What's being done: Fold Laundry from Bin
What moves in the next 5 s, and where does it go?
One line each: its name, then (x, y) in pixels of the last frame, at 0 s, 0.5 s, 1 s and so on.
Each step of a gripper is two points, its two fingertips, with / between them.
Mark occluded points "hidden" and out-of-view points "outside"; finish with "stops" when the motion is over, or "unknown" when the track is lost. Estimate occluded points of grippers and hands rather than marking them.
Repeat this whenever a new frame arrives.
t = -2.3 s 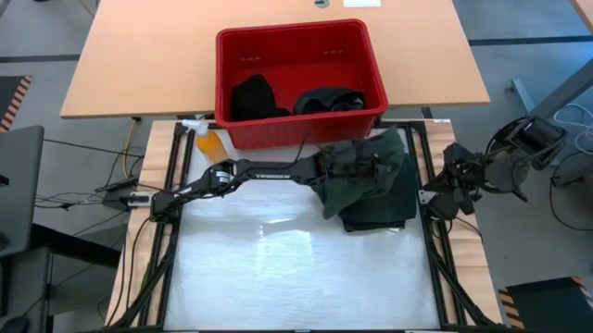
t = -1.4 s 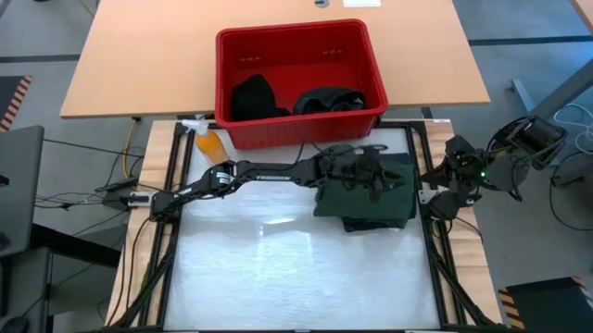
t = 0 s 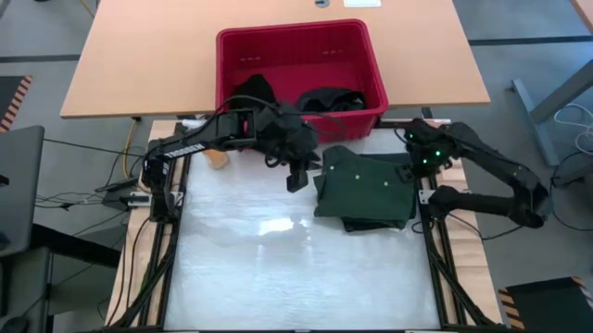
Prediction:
dark navy shorts: (330, 104) (330, 104) (330, 104) (330, 104) (330, 104) (330, 104) (330, 104) (330, 104) (330, 103) (326, 93) (327, 73)
left gripper: (320, 158)/(322, 167) (320, 158)/(322, 167) (318, 158)/(320, 167) (322, 154)/(323, 164) (314, 149)/(316, 159) (304, 142)/(304, 151) (284, 120)/(275, 128) (271, 107)/(256, 115) (271, 105)/(256, 115) (272, 106)/(260, 113) (263, 116)/(256, 123)
right gripper: (405, 169)/(410, 179) (396, 170)/(403, 183) (394, 179)/(397, 182) (407, 166)/(410, 168) (402, 162)/(407, 168) (391, 153)/(399, 161) (360, 117)/(370, 123) (334, 97)/(345, 102) (320, 101)/(328, 104) (323, 76)/(326, 79) (366, 35)/(367, 38)

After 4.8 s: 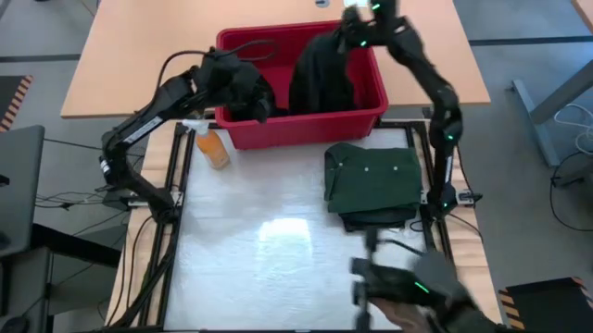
dark navy shorts: (322, 79) (335, 65) (341, 208) (309, 248) (309, 247) (308, 247) (305, 244) (302, 242) (299, 239) (294, 235) (293, 233)
left gripper: (272, 108)/(260, 113) (248, 128)/(248, 138) (242, 204)/(240, 214) (258, 209)/(259, 217) (270, 215)/(269, 228) (278, 220)/(275, 236) (274, 219)/(272, 229) (270, 218)/(269, 223) (267, 216)/(266, 219) (264, 214)/(263, 216) (263, 212)/(262, 215)
right gripper: (337, 39)/(338, 43) (409, 29)/(410, 32) (348, 146)/(351, 150) (302, 214)/(306, 216) (295, 218)/(302, 220) (293, 221)/(301, 223) (307, 219)/(316, 222) (321, 217)/(331, 221) (332, 226)/(340, 234) (339, 241)/(345, 258) (334, 251)/(338, 269)

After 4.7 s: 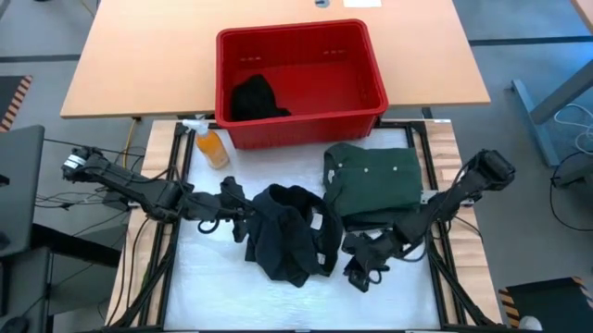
dark navy shorts: (293, 233) (293, 233) (292, 233) (291, 232) (287, 212) (283, 187) (287, 197) (293, 215) (296, 227) stops
left gripper: (263, 213)/(262, 216) (263, 211)/(262, 214) (263, 210)/(262, 213) (262, 209)/(261, 212) (261, 200)/(260, 203) (259, 189)/(258, 192) (272, 199)/(270, 202) (288, 213)/(286, 217) (301, 221)/(295, 231) (304, 223)/(294, 237) (309, 228)/(300, 242)
right gripper: (342, 247)/(347, 267) (328, 254)/(333, 270) (323, 249)/(326, 260) (323, 236)/(325, 241) (316, 216)/(317, 219) (306, 192)/(308, 196) (305, 194)/(307, 198) (307, 202)/(309, 206) (308, 208)/(310, 212) stops

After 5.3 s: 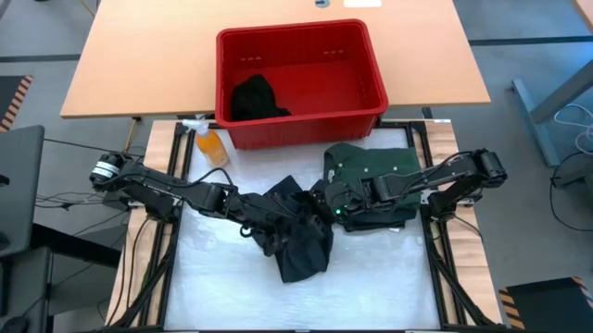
dark navy shorts: (296, 229) (296, 228) (296, 226) (292, 209) (282, 203) (277, 202) (274, 203) (280, 201) (285, 198) (282, 199) (286, 222)
left gripper: (308, 227)/(299, 240) (308, 225)/(305, 230) (305, 222)/(303, 226) (282, 205)/(281, 208) (255, 195)/(254, 197) (244, 193)/(243, 196) (244, 195)/(243, 198) (247, 195)/(247, 198) (251, 194)/(250, 197) (256, 200)/(255, 203) (261, 235)/(260, 237)
right gripper: (307, 209)/(309, 213) (305, 207)/(308, 212) (308, 199)/(314, 213) (329, 184)/(333, 205) (330, 175)/(330, 197) (323, 176)/(321, 202) (315, 183)/(310, 215) (316, 171)/(314, 190) (318, 160)/(318, 166) (309, 171)/(310, 174) (310, 204)/(311, 207)

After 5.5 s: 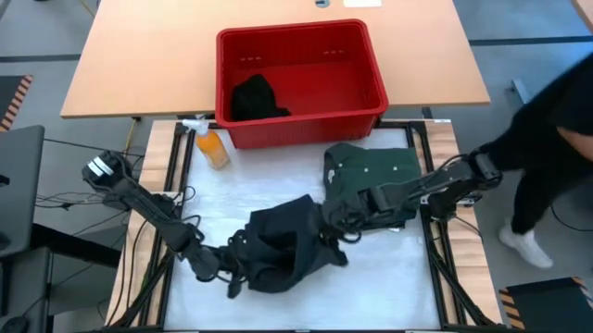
dark navy shorts: (289, 244) (292, 239) (295, 234) (296, 227) (296, 222) (298, 213) (298, 209) (296, 210) (292, 209) (285, 221) (271, 246)
left gripper: (266, 269)/(265, 272) (268, 252)/(267, 255) (267, 235)/(263, 247) (251, 219)/(255, 229) (274, 216)/(271, 227) (281, 212)/(277, 222) (279, 210)/(277, 219) (280, 206)/(278, 215) (278, 204)/(277, 213) (269, 215)/(266, 223) (251, 238)/(245, 246)
right gripper: (310, 237)/(312, 240) (312, 223)/(314, 227) (313, 214)/(315, 218) (313, 203)/(315, 207) (313, 195)/(315, 199) (319, 185)/(321, 188) (325, 177)/(330, 184) (310, 186)/(317, 193) (298, 193)/(303, 200) (294, 211)/(298, 217) (295, 231)/(300, 238)

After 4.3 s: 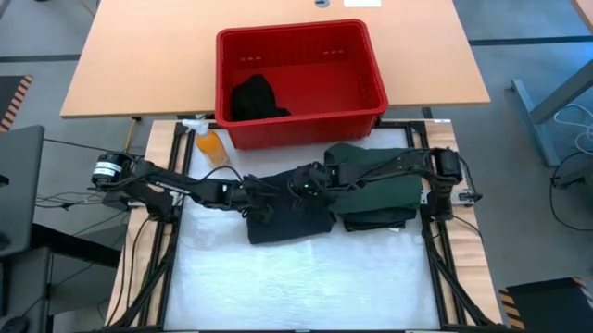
dark navy shorts: (289, 208) (278, 240) (266, 247) (265, 248) (265, 247) (266, 245) (266, 247) (302, 224) (338, 201) (374, 178) (374, 179)
left gripper: (276, 203)/(274, 212) (259, 232)/(255, 240) (246, 238)/(237, 249) (233, 236)/(225, 249) (232, 238)/(226, 248) (234, 242)/(231, 247) (236, 242)/(234, 245) (274, 218)/(273, 221) (312, 194)/(311, 196) (350, 169)/(349, 172) (351, 168)/(350, 173)
right gripper: (293, 195)/(296, 202) (296, 234)/(299, 240) (298, 226)/(304, 234) (299, 231)/(306, 241) (297, 236)/(303, 245) (294, 240)/(298, 247) (287, 242)/(289, 246) (324, 219)/(326, 223) (360, 195)/(362, 199) (397, 172)/(398, 176) (400, 164)/(404, 170)

